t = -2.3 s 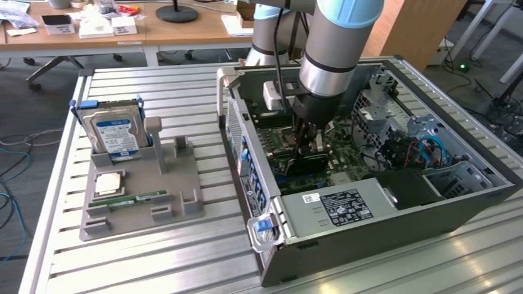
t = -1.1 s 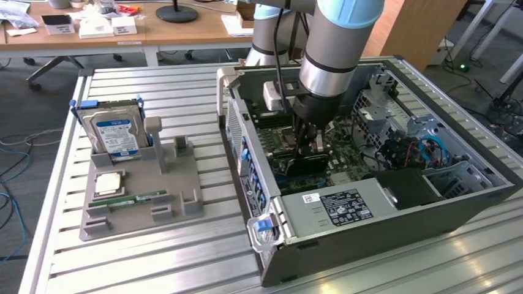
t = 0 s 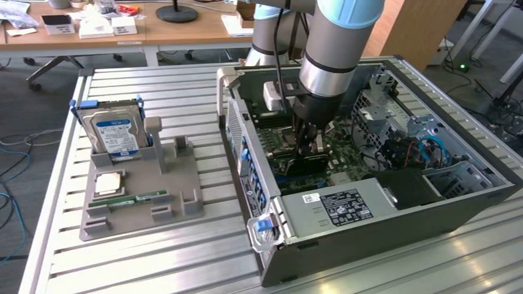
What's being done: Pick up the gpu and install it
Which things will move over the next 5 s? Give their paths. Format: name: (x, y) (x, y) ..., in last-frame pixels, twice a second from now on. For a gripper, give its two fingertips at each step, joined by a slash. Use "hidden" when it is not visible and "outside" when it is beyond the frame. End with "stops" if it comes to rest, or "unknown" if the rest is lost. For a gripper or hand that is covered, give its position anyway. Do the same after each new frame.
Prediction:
gripper: (298, 156)/(298, 157) (298, 156)/(298, 157) (298, 156)/(299, 156) (299, 154)/(299, 155) (299, 153)/(299, 153) (300, 150)/(300, 150) (301, 146)/(302, 146) (302, 143)/(302, 143) stops

